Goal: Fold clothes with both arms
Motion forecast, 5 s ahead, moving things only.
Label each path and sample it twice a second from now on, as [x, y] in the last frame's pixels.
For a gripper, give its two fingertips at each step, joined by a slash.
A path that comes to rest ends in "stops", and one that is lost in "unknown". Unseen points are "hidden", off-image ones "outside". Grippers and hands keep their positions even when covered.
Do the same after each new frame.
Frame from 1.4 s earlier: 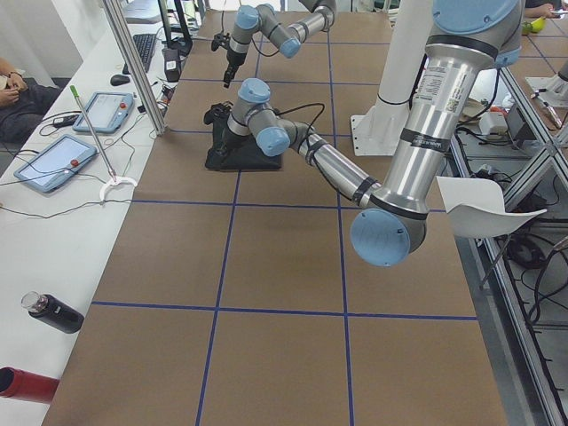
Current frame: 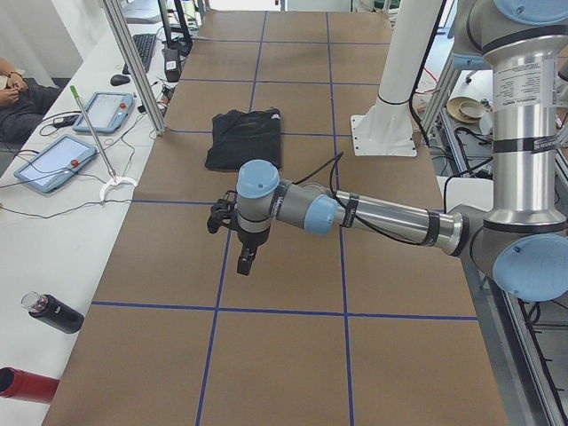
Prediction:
robot's left gripper: [245, 271]/[255, 244] [274, 292]/[281, 263] [280, 303]/[288, 273] [274, 303]/[282, 272] [269, 298]/[278, 268] stops
robot's right gripper: [277, 6]/outside [294, 4]/outside [299, 9]/[298, 1] [301, 6]/outside [300, 1]/outside [296, 8]/outside stops

